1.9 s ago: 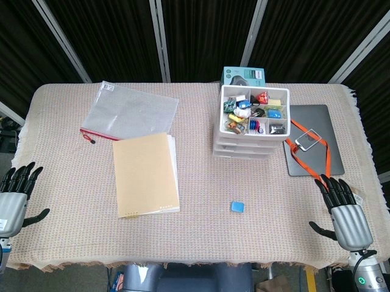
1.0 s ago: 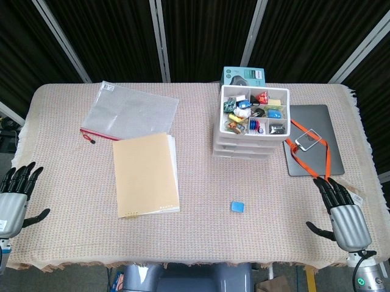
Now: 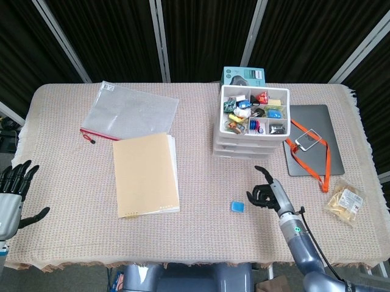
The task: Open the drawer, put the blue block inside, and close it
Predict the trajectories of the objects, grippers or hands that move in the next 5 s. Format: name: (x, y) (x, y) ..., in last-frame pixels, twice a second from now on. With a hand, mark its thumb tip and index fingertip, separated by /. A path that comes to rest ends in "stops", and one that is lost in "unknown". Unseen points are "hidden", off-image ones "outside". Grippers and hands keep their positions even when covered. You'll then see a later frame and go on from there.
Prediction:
left robot hand: (49, 208)/(38, 166) (51, 209)/(41, 166) (52, 210)/(43, 166) (52, 210)/(43, 166) (51, 209)/(43, 165) (52, 209)/(44, 166) (53, 211)/(46, 167) (54, 212)/(47, 169) stops
right robot hand: (247, 192)/(255, 167) (240, 185)/(249, 163) (233, 180)/(243, 162) (229, 175)/(238, 161) (229, 170)/(236, 159) (233, 164)/(237, 157) (232, 161)/(233, 156) (232, 162)/(231, 158) (234, 161)/(234, 157) (233, 159)/(233, 156) (231, 161)/(230, 157)

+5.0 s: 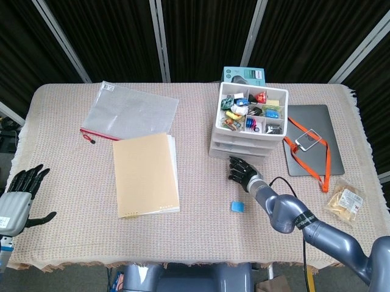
blue block: (238, 207) (238, 207) (238, 207) hidden hidden (237, 208) (237, 208) (237, 208) (237, 208) (235, 201) (246, 177)
clear plastic drawer: (240, 147) (239, 156) (236, 164) stops
right robot hand: (231, 161)/(230, 157) (231, 170)/(230, 167) (230, 180)/(228, 177) (227, 190)/(229, 184) (227, 202)/(230, 189) (244, 211)/(246, 188) (245, 220)/(246, 195) (240, 221)/(240, 201) (238, 217)/(239, 201) (237, 208)/(237, 195) (248, 184)/(250, 171)

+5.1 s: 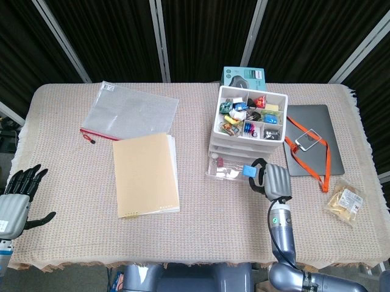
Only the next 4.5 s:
blue block: (249, 171) (253, 177) hidden (255, 178) (255, 178) (254, 172) (257, 160) stops
clear plastic drawer: (236, 167) (236, 167) (236, 167) (236, 167) (236, 166) (236, 160) (239, 149) stops
right robot hand: (250, 178)/(253, 165) (247, 186)/(252, 162) (251, 194)/(242, 169) (237, 198)/(230, 188) (229, 196)/(224, 188) (237, 184)/(233, 175) (249, 173)/(246, 164) (271, 186)/(267, 166) (293, 198)/(289, 167) (306, 205)/(302, 169)

